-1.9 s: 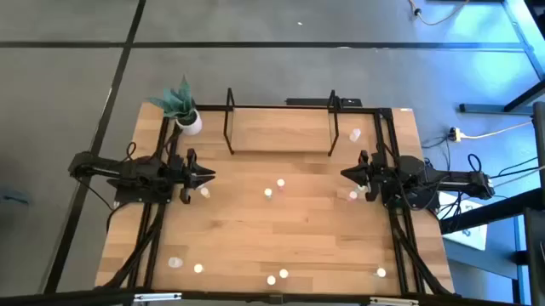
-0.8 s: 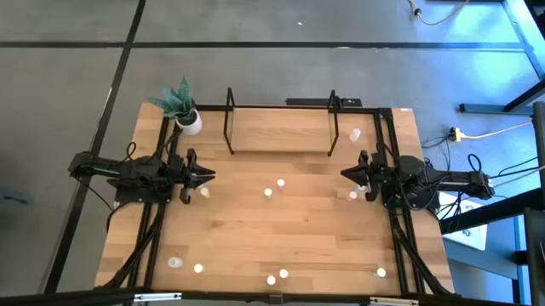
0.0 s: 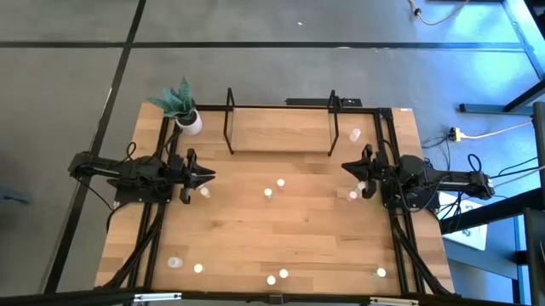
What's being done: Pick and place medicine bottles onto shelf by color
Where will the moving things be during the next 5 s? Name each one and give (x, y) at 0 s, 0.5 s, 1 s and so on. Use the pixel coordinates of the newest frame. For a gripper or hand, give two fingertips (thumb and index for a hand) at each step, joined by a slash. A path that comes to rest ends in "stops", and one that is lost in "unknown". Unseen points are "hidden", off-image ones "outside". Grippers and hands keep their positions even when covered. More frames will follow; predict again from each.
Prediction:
robot's left gripper: (216, 174)/(215, 178) (216, 174)/(215, 178) (216, 174)/(215, 178) (208, 161)/(208, 165) (219, 159)/(219, 163) (221, 157)/(221, 161) (222, 157)/(222, 161) (222, 157)/(222, 161) (222, 157)/(222, 161) (225, 156)/(225, 160) (237, 163)/(236, 167)
robot's right gripper: (342, 166)/(342, 165) (352, 150)/(352, 150) (349, 150)/(349, 150) (358, 169)/(358, 169) (364, 178)/(364, 175) (365, 183)/(365, 172) (366, 186)/(364, 174) (364, 190)/(363, 179) stops

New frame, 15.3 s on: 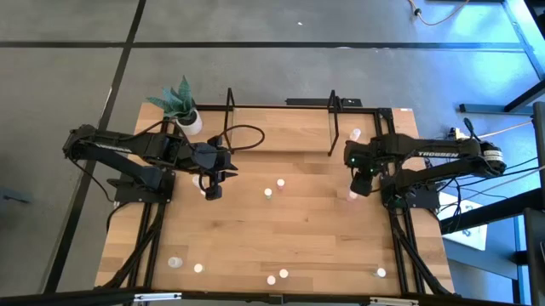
robot's left gripper: (237, 171)/(237, 175) (237, 169)/(237, 173) (238, 167)/(238, 172) (236, 155)/(238, 158) (236, 151)/(237, 154) (234, 139)/(236, 142) (235, 128)/(237, 131) (234, 121)/(237, 123) stops
robot's right gripper: (357, 179)/(360, 173) (352, 167)/(355, 161) (332, 152)/(335, 145) (304, 130)/(307, 124) (305, 114)/(308, 109) (309, 110)/(310, 105) stops

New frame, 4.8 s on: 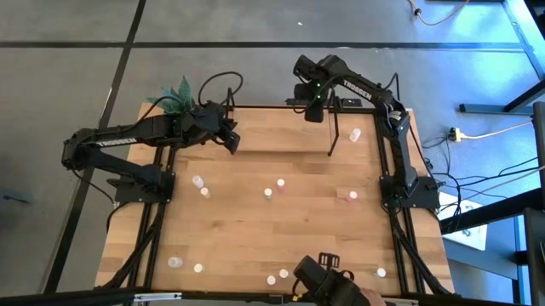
human hand: (322, 300)/(347, 280) (316, 301)/(344, 277) (311, 302)/(343, 275) (309, 302)/(342, 273) (309, 302)/(342, 273) (309, 302)/(341, 272) (309, 302)/(341, 272) (309, 302)/(341, 271) (309, 302)/(341, 269) stops

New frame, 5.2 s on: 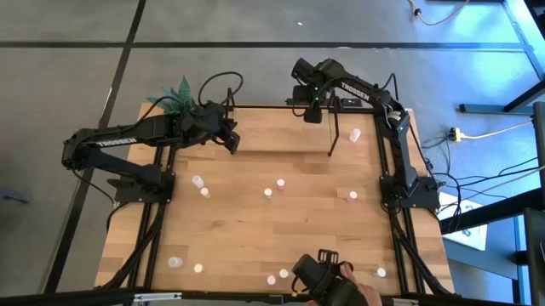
human hand: (311, 301)/(344, 264) (318, 302)/(350, 271) (329, 304)/(354, 280) outside outside outside outside outside outside outside outside
robot's left gripper: (234, 121)/(237, 123) (234, 121)/(237, 123) (234, 121)/(237, 123) (234, 121)/(237, 123) (235, 123)/(238, 125) (239, 158)/(240, 162) (233, 171)/(234, 175) (233, 168)/(234, 172) stops
robot's right gripper: (311, 114)/(313, 103) (309, 107)/(312, 96) (310, 102)/(313, 89) (303, 133)/(301, 119) (301, 147)/(300, 132) (296, 169)/(296, 155) (288, 181)/(286, 166) (280, 184)/(275, 170) (280, 188)/(275, 175) stops

